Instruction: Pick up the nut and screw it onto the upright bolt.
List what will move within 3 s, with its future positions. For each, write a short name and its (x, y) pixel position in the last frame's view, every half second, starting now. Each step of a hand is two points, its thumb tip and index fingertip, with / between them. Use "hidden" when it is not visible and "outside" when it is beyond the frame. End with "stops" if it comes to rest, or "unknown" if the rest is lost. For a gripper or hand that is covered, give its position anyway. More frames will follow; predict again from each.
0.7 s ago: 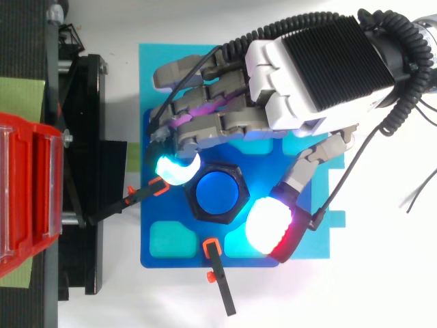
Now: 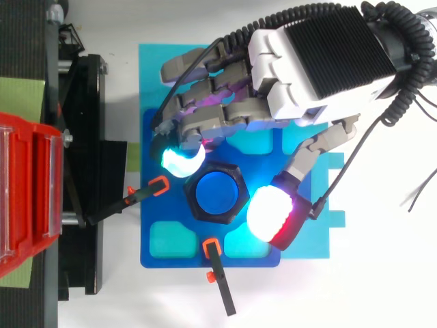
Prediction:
five-fingered robot hand: (266, 219)/(184, 165) (266, 215)/(177, 158) (266, 218)/(178, 163) (266, 222)/(182, 165) (265, 222)/(186, 163) (265, 215)/(192, 157) (264, 208)/(199, 151)

